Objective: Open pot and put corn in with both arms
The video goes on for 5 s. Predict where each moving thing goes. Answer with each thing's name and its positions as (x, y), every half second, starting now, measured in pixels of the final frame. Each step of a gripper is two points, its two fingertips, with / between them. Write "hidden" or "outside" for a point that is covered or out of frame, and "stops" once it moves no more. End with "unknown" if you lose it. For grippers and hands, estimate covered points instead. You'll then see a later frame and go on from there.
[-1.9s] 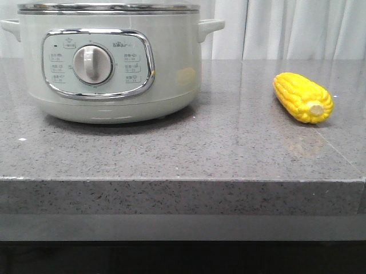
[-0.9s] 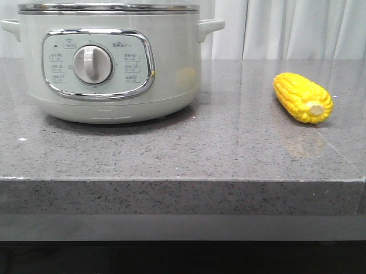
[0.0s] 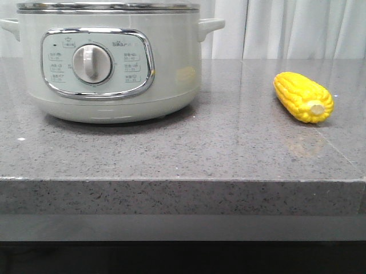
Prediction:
glass pot lid with steel rim: (109, 5) (109, 5) (109, 5) (109, 5) (109, 5) (109, 5) (109, 5) hidden hidden (69, 13) hidden

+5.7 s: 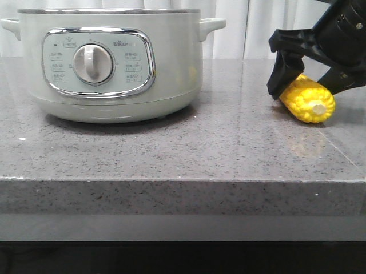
yellow corn cob: (305, 98) hidden hidden (125, 5) hidden hidden hidden hidden hidden hidden hidden
right gripper: (273, 97)/(320, 93) outside outside (102, 17)/(142, 13) (104, 17)/(138, 14) (116, 12)/(133, 9) outside outside outside outside outside

